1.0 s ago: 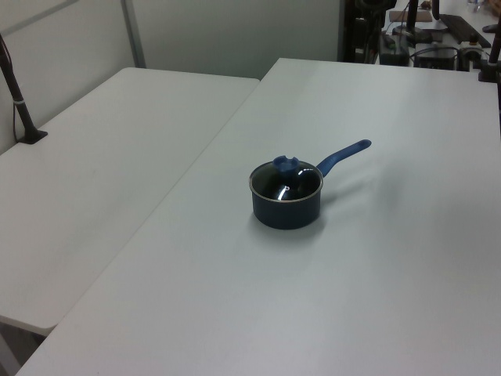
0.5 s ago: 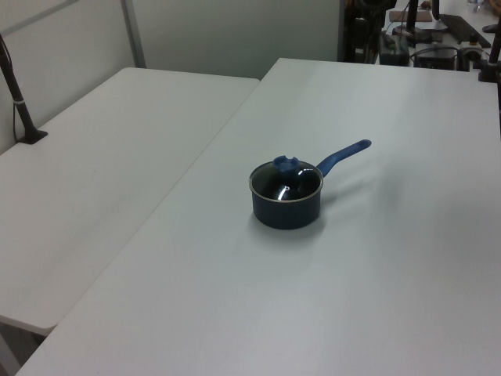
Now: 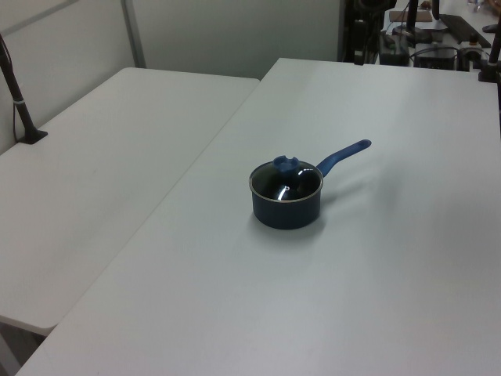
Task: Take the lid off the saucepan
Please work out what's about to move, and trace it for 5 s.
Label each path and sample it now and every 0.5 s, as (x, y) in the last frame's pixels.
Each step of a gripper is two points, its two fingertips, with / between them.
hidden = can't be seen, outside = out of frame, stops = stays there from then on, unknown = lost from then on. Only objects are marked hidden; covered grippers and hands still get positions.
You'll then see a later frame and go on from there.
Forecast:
glass lid with blue knob: (287, 179) (287, 179) (287, 179) (286, 179) (284, 180) (290, 161) (340, 138) (383, 176) (393, 191) (388, 199) (387, 201)
gripper: (372, 52)/(360, 65) (331, 87)/(320, 103) (299, 129)/(289, 148) (291, 156)/(283, 176) (286, 162)/(280, 175) (283, 137)/(276, 149) (344, 114)/(340, 126) (381, 157)/(380, 171) (391, 173)/(391, 188) (389, 181)/(388, 196) (384, 173)/(383, 194)

